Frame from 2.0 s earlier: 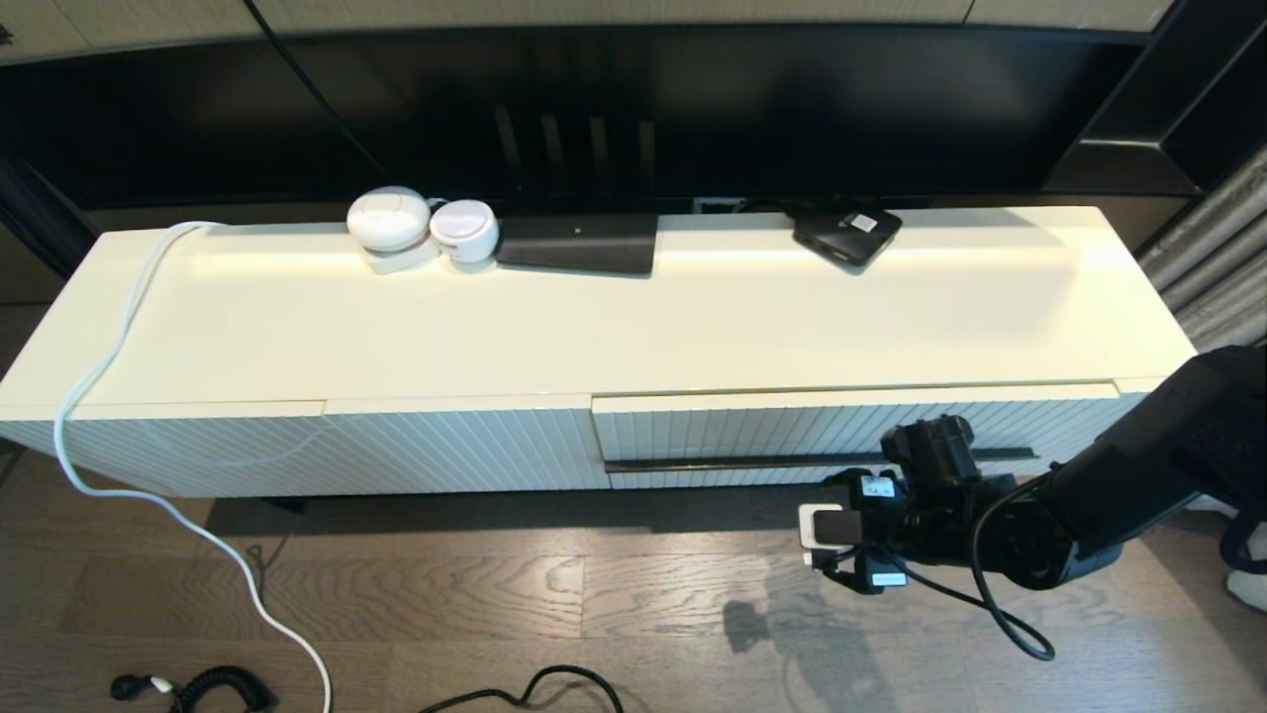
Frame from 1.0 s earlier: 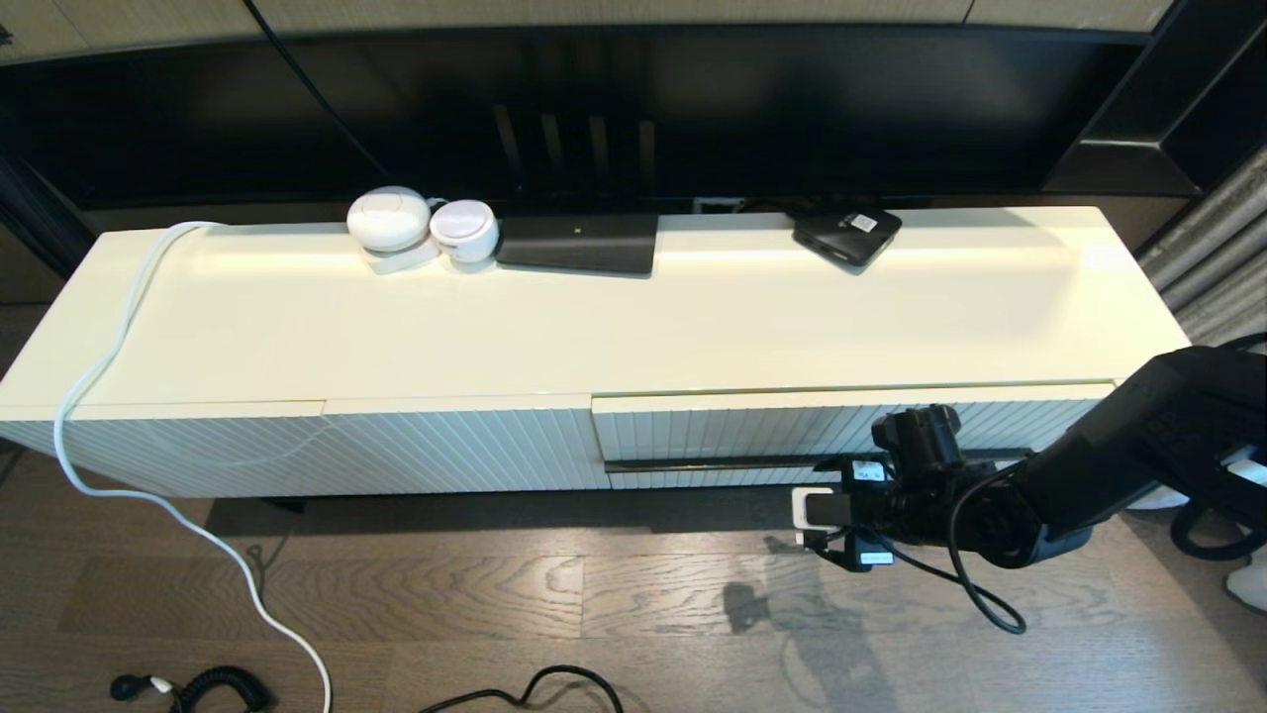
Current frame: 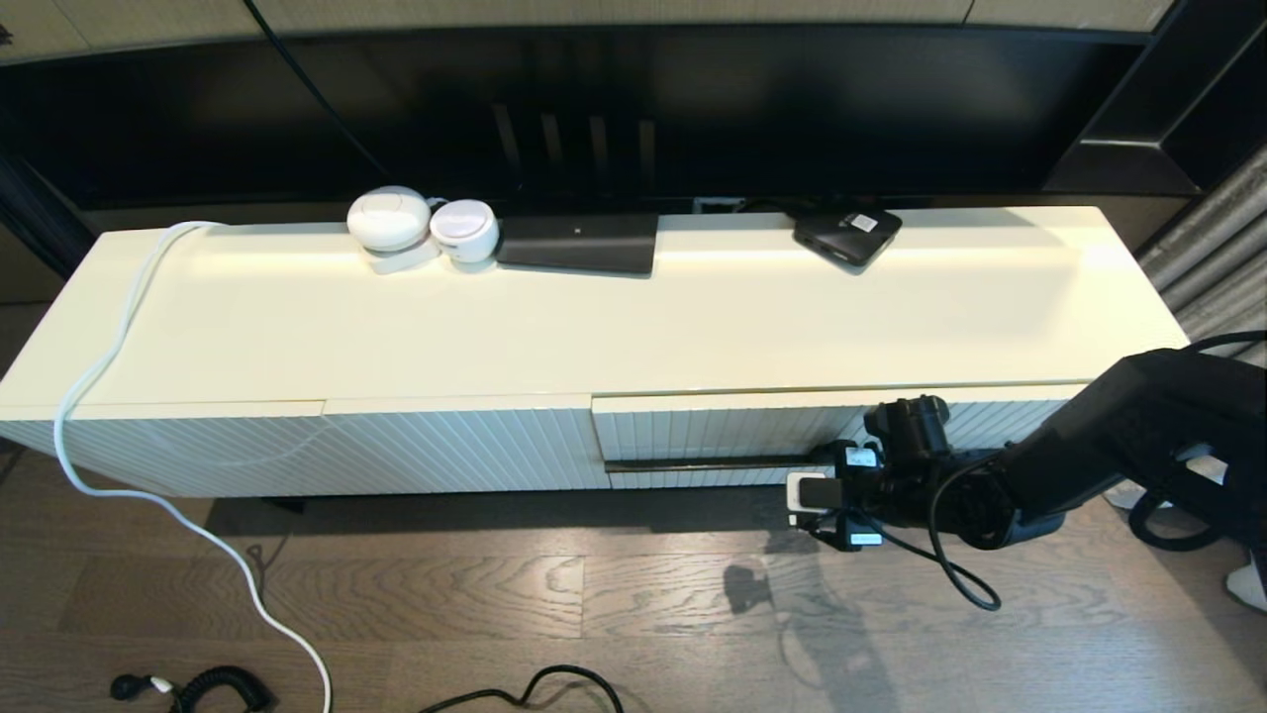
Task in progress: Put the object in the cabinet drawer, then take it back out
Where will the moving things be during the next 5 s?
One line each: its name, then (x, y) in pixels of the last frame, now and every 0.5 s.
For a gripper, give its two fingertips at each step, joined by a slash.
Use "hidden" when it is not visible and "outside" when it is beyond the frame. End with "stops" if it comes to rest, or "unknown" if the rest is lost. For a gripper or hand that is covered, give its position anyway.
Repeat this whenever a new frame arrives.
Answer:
cream ribbed drawer: (847, 418) (847, 418) (849, 424) (853, 433) (855, 442) stops
robot's right gripper: (815, 535)/(815, 457) (817, 541)/(816, 464) (823, 561)/(819, 481) (828, 575)/(823, 494) (841, 603)/(833, 517) (859, 607)/(850, 515) (933, 627)/(921, 510) (1046, 685)/(1021, 536) (1005, 565)/(1001, 535) (894, 490)/(894, 487) (876, 448)/(876, 446)

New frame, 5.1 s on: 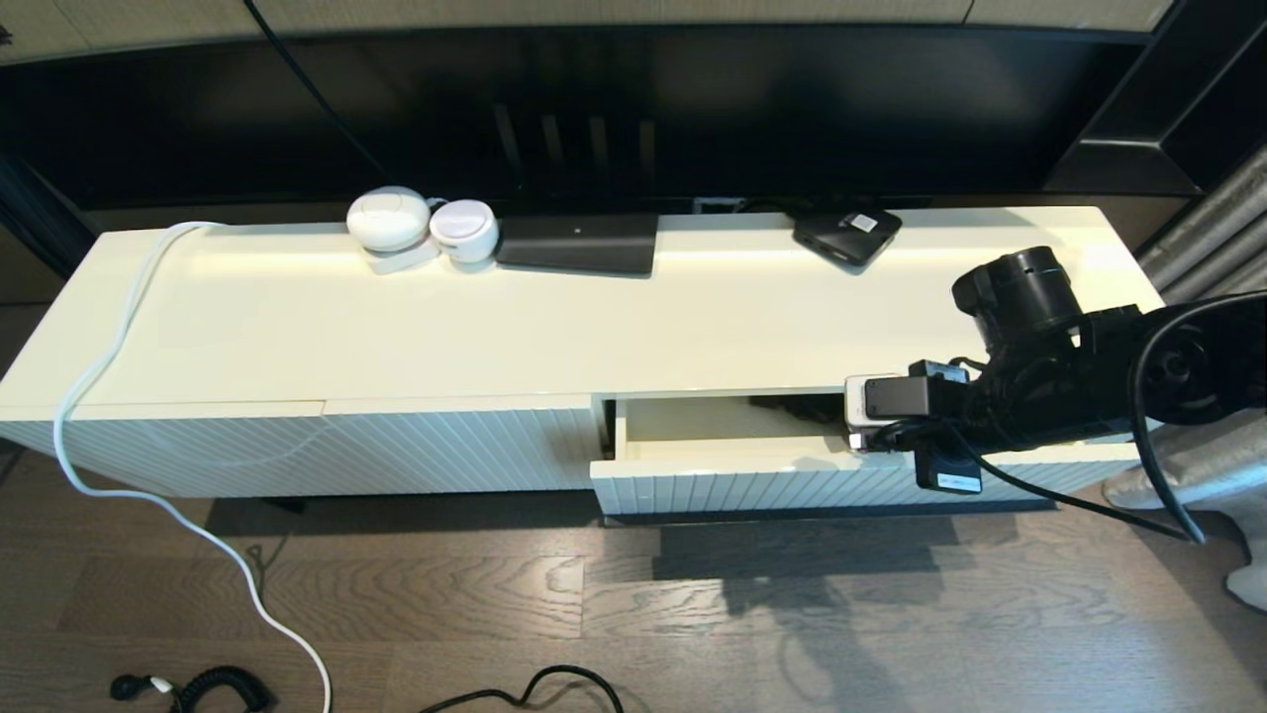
cream ribbed drawer: (857, 448) (857, 448) (857, 449) (861, 457) (863, 464) (866, 473) (870, 483) stops
black folding umbrella: (885, 408) (885, 408) (885, 410) (889, 419) (890, 428) (892, 441) (896, 456) stops
short black USB cable: hidden hidden hidden hidden (891, 416) (892, 425) (896, 440) stops
robot's right gripper: (876, 447)/(876, 445) (874, 446)/(874, 444) (879, 450)/(879, 448) (883, 470)/(882, 468) (888, 493)/(888, 491) (895, 517)/(895, 515) (908, 544)/(908, 542) (910, 548)/(909, 546) (910, 511)/(910, 508) (943, 500)/(940, 471) (946, 529)/(936, 449)

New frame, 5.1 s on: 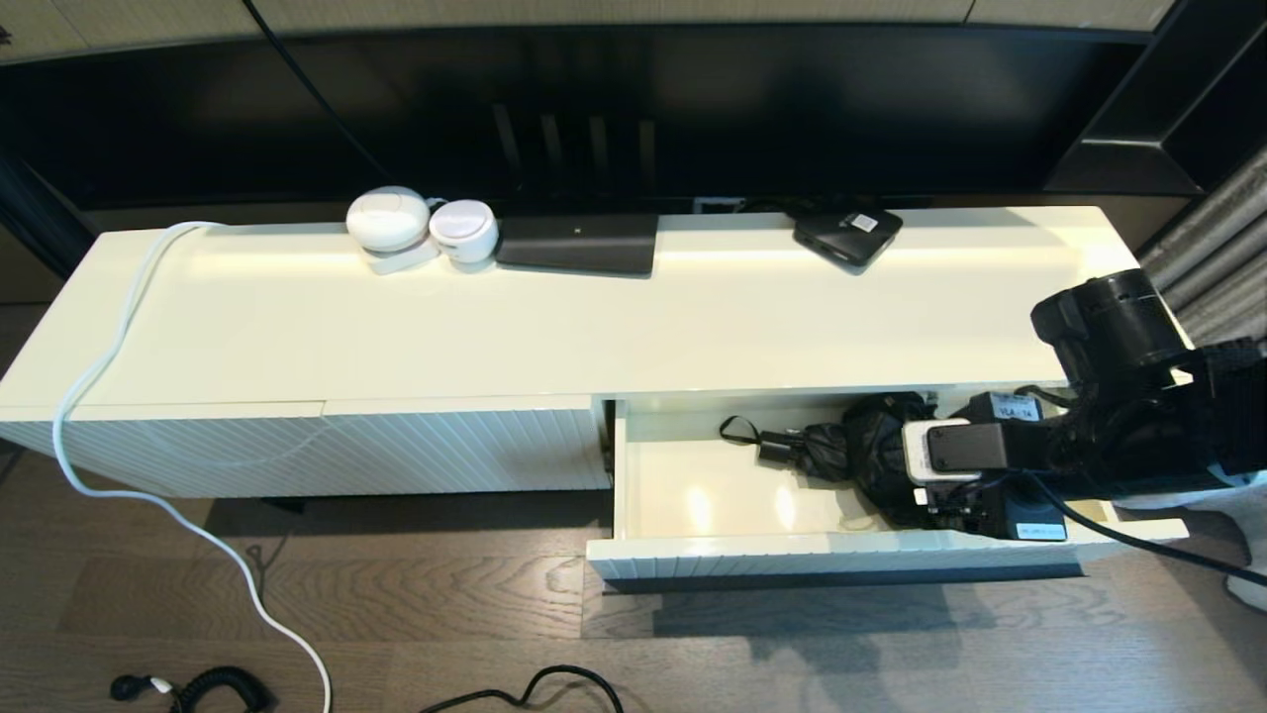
robot's right gripper: (941, 527)/(931, 444) (925, 530)/(914, 437) (925, 524)/(916, 429) (918, 523)/(911, 428) (909, 517)/(903, 424) (907, 517)/(901, 424) (906, 515)/(901, 422) (906, 517)/(900, 423) (904, 490)/(902, 450) (902, 476)/(902, 472) (921, 455)/(921, 451)

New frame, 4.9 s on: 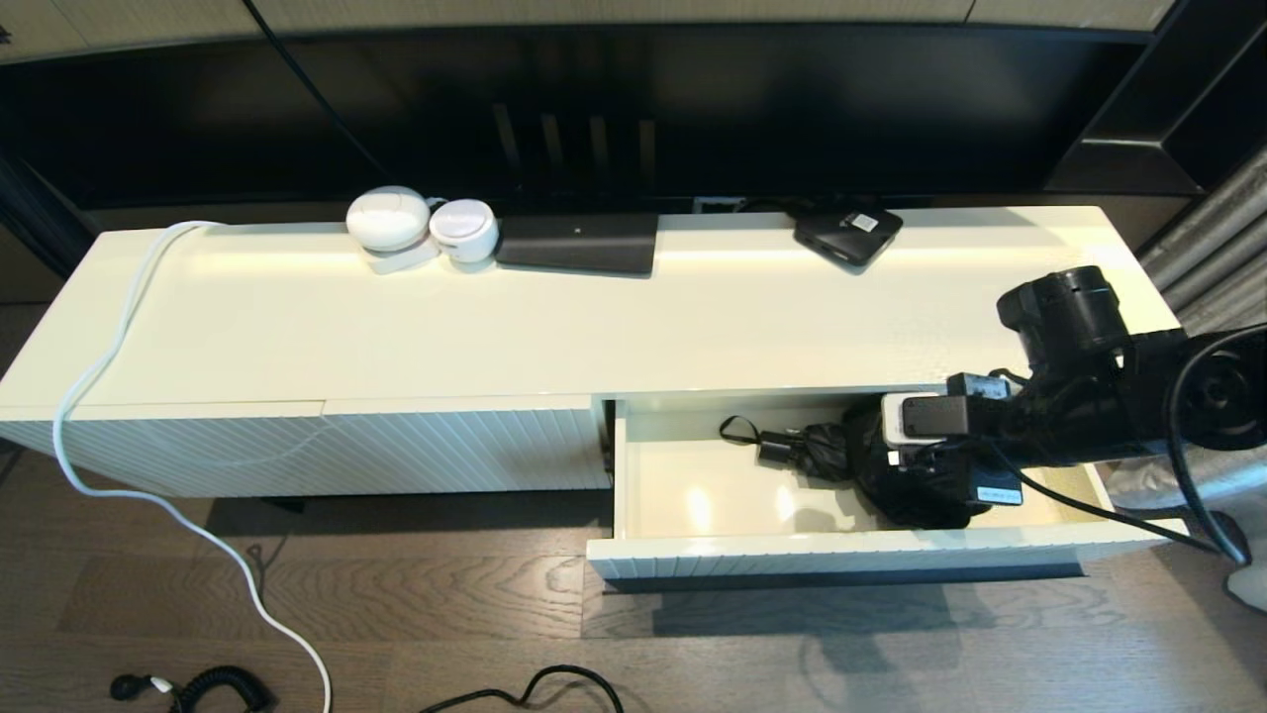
short black USB cable: (907, 436) (939, 410) (954, 327) (854, 299) (797, 337) (776, 351) stops
robot's right gripper: (916, 457)/(916, 453) (956, 421)/(956, 416) (955, 351)/(956, 346) (838, 320)/(839, 315) (770, 349)/(771, 345) (759, 371)/(760, 367) (755, 397)/(768, 338) (842, 392)/(867, 298) (982, 488)/(1001, 374) (1036, 531)/(1044, 411) (1016, 546)/(1016, 429)

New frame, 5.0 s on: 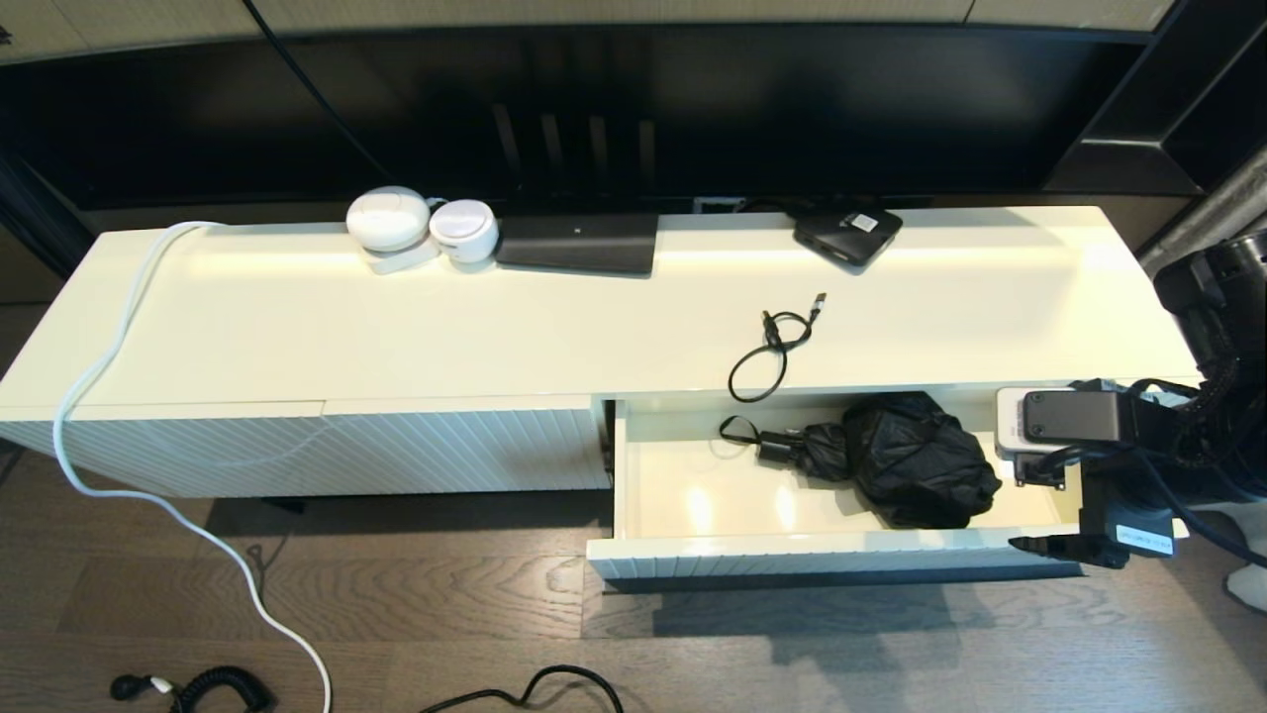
robot's right gripper: (1016, 546)/(1016, 429) (1012, 551)/(1008, 435) (1007, 564)/(998, 447) (981, 566)/(968, 457) (967, 539)/(947, 437) (949, 521)/(928, 423) (940, 522)/(919, 429) (937, 521)/(915, 430) (929, 522)/(908, 434) (924, 527)/(903, 440) (918, 517)/(899, 433)

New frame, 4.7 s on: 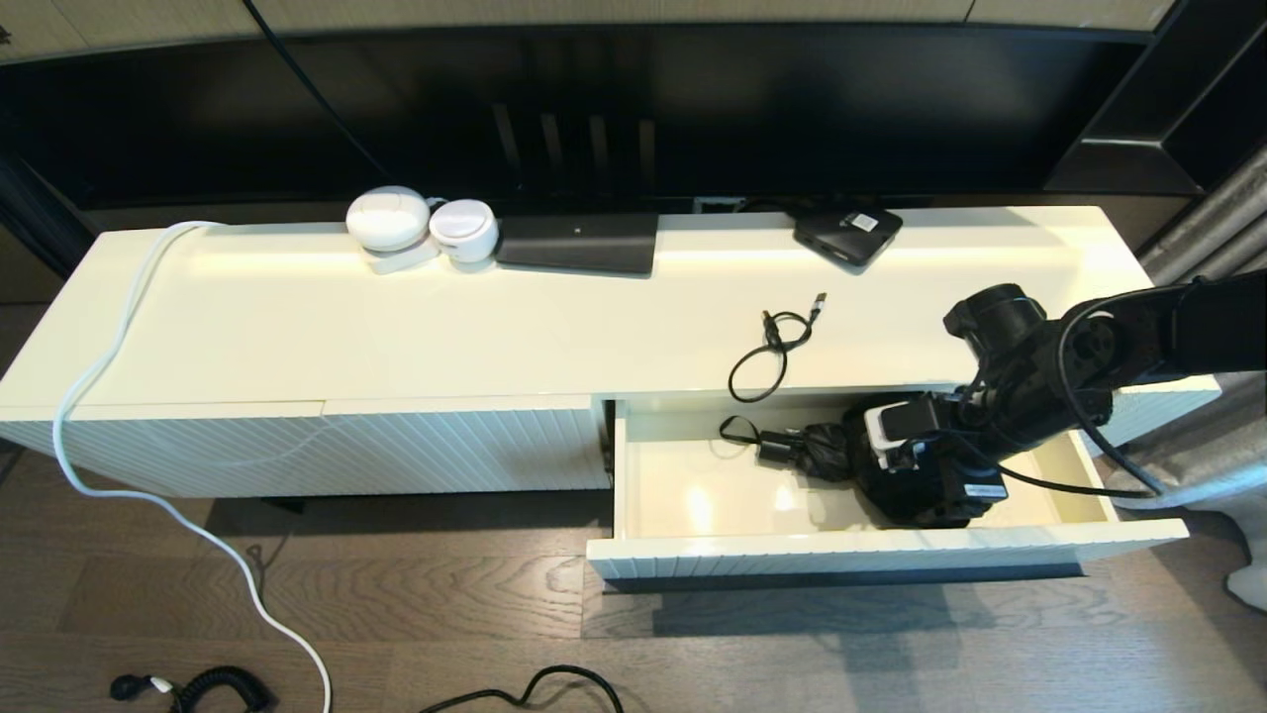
black folding umbrella: (897, 459) (897, 459) (897, 459) (898, 461) (900, 463) (908, 467) (962, 457) (1033, 413) (1082, 333) (1053, 315) (1011, 305)
robot's right gripper: (920, 520)/(900, 434) (917, 519)/(898, 436) (917, 521)/(899, 438) (910, 499)/(901, 452) (906, 482)/(906, 480) (940, 463)/(940, 461) (1003, 433)/(1003, 430) (1074, 369)/(1074, 367) (1130, 270)/(1131, 267) (1092, 247)/(1092, 245) (1049, 252)/(1049, 249)

